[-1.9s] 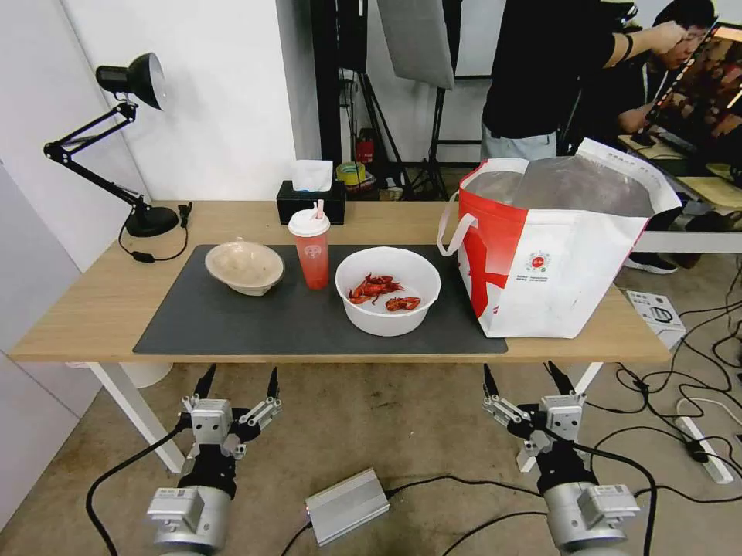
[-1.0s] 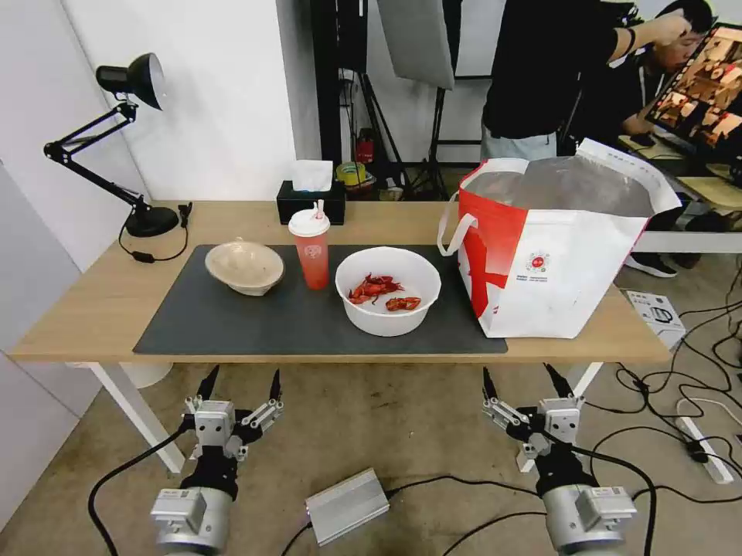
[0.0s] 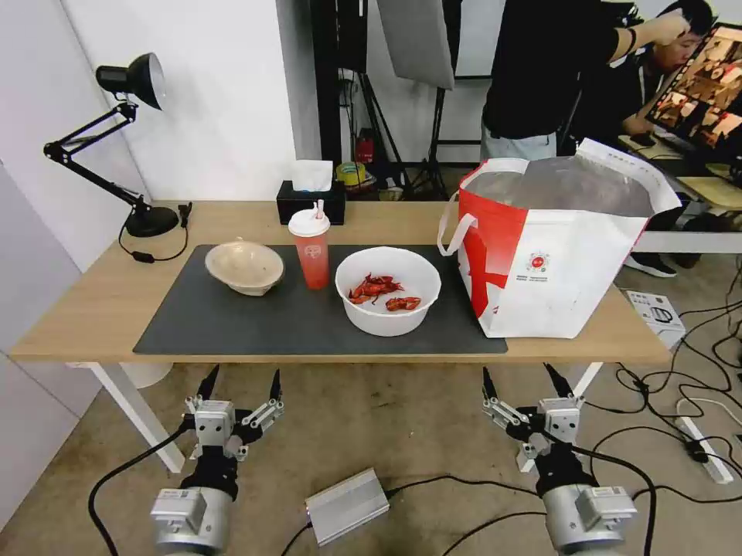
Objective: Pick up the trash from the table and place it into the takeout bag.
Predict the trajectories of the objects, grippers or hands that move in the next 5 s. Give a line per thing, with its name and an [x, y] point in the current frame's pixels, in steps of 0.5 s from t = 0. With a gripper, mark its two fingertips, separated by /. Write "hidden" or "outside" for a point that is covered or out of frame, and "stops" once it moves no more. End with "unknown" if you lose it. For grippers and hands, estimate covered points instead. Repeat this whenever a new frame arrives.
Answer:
robot's left gripper: [216, 370]/[279, 373] [188, 384]/[253, 376] [187, 397]/[250, 386] [182, 392]/[246, 379] [180, 388]/[243, 375] [180, 385]/[243, 371] stops
robot's right gripper: [549, 368]/[486, 371] [556, 353]/[492, 362] [547, 358]/[487, 375] [546, 358]/[485, 375] [541, 349]/[481, 363] [528, 325]/[470, 343] [498, 282]/[444, 316] [475, 248]/[429, 292] [434, 245]/[397, 297] [401, 262]/[372, 316] [389, 280]/[368, 333]

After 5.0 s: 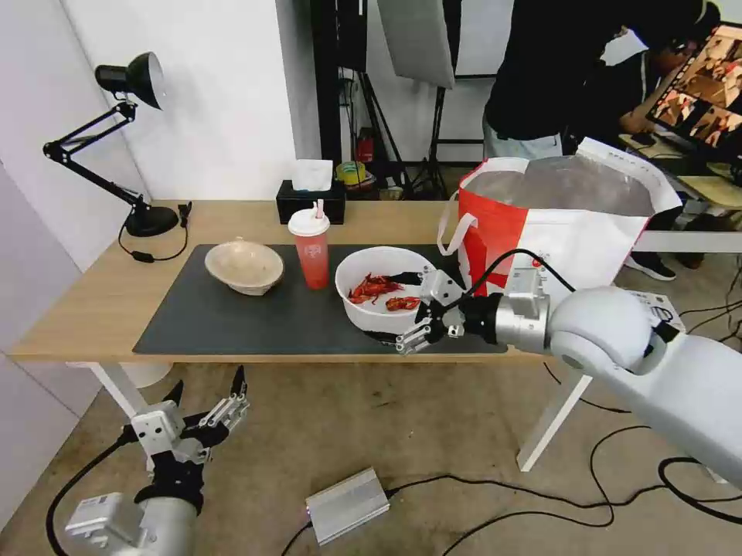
robot's left gripper: [180, 387]/[242, 369] [180, 388]/[243, 370] [178, 388]/[242, 371] [180, 389]/[244, 373] [181, 389]/[245, 373] [184, 391]/[248, 375] [184, 394]/[248, 377] [190, 396]/[253, 380] stops
robot's right gripper: [389, 280]/[368, 333] [388, 280]/[368, 330] [390, 273]/[372, 318] [387, 263]/[368, 304] [386, 269]/[367, 310] [388, 297]/[373, 342] [390, 301]/[374, 345] [391, 294]/[375, 335] [388, 295]/[372, 334] [390, 301]/[374, 336] [382, 315]/[376, 329]

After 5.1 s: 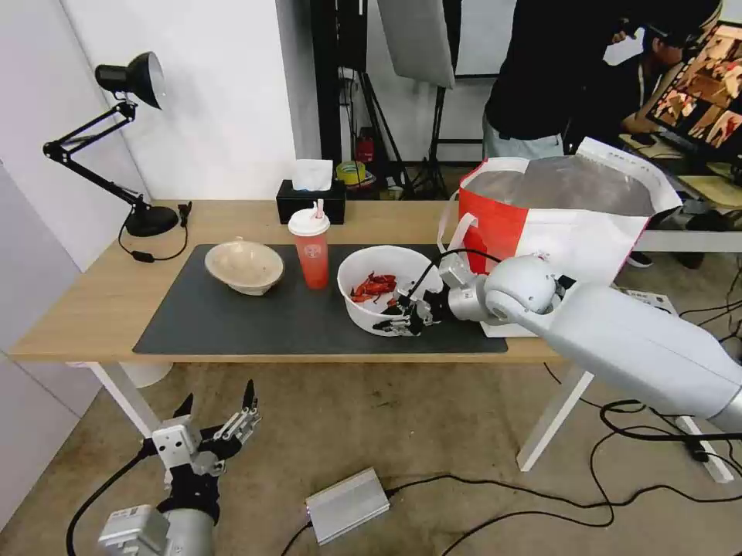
white plastic bowl with crayfish shells: [390, 290] [394, 289] [398, 288] [393, 283] [383, 271] [382, 250] [390, 229] [399, 202] [410, 178] [422, 152] [448, 137]
robot's left gripper: [190, 400]/[252, 383] [191, 400]/[253, 384] [192, 398]/[254, 382] [194, 400]/[255, 384] [196, 399]/[257, 383] [196, 399]/[258, 383] [200, 399]/[261, 383] [201, 400]/[262, 384] [205, 400]/[266, 384] stops
robot's right gripper: [381, 317]/[376, 328] [378, 323]/[378, 323] [379, 317]/[379, 317] [370, 310]/[370, 310] [357, 301]/[357, 301] [355, 282]/[355, 282] [365, 264]/[365, 264] [372, 236]/[372, 236] [386, 203]/[386, 203] [392, 175]/[391, 175] [417, 159]/[417, 159]

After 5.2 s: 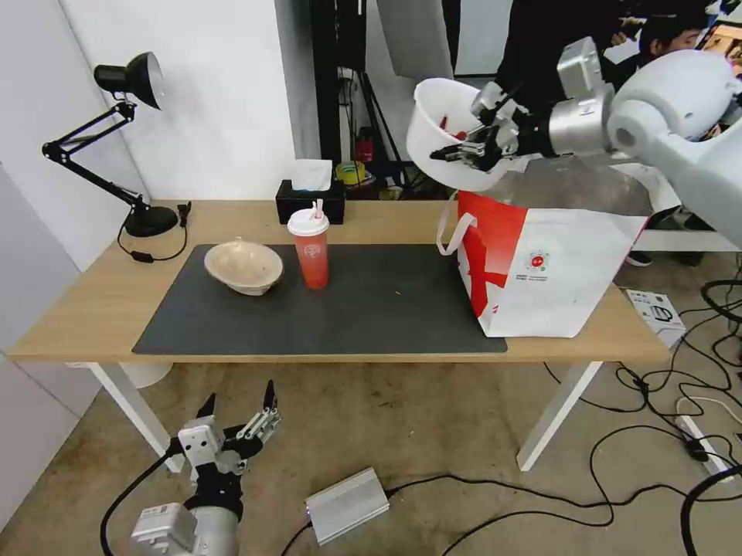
white plastic bowl with crayfish shells: [463, 134] [495, 137] [510, 153] [525, 169] [529, 184] [519, 196] [516, 200] hidden hidden hidden hidden
robot's right gripper: [434, 155]/[434, 156] [469, 155]/[469, 156] [496, 167]/[496, 167] [504, 177]/[504, 177] [500, 197]/[500, 197] [491, 201]/[491, 201] [498, 190]/[491, 196] [517, 176]/[492, 196] [514, 160]/[481, 185] [511, 123]/[464, 147] [509, 137]/[451, 151]

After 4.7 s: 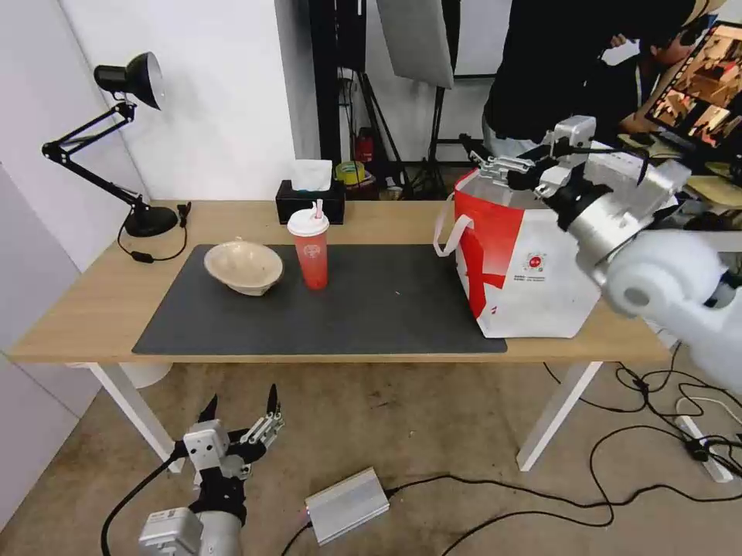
robot's left gripper: [214, 402]/[275, 388] [213, 400]/[274, 386] [215, 398]/[275, 384] [213, 398]/[274, 384] [214, 399]/[275, 386] [212, 399]/[274, 386] [212, 400]/[273, 387] [210, 399]/[272, 386] [205, 401]/[267, 387] [200, 402]/[262, 387] [197, 403]/[260, 388]
robot's right gripper: [513, 117]/[462, 137] [514, 164]/[455, 175] [536, 249]/[477, 254] [528, 295]/[471, 295] [519, 326]/[463, 327] [509, 353]/[452, 358] [503, 362]/[447, 367] [504, 364]/[448, 368] [485, 344]/[430, 358] [443, 291]/[393, 319] [398, 276]/[353, 308]

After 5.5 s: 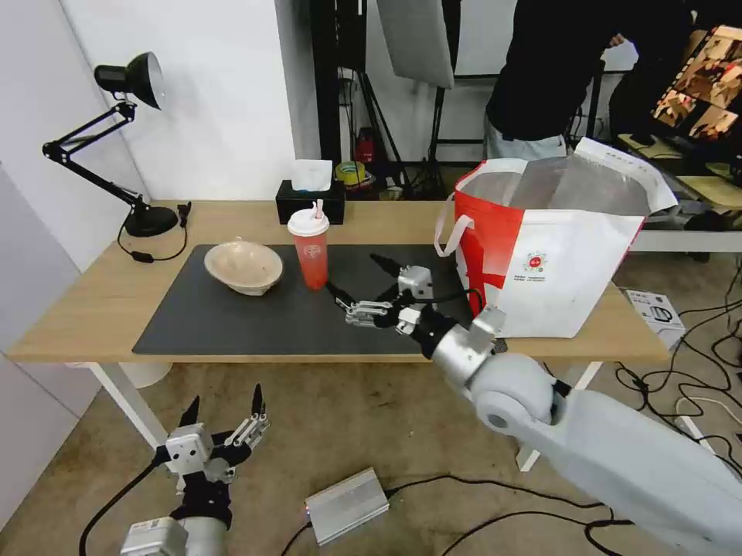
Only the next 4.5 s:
robot's right gripper: [371, 256]/[327, 284] [347, 249]/[302, 273] [338, 244]/[294, 267] [334, 239]/[290, 259] [342, 240]/[298, 258] [345, 242]/[302, 256] [340, 236]/[298, 248] [333, 238]/[293, 248] stops

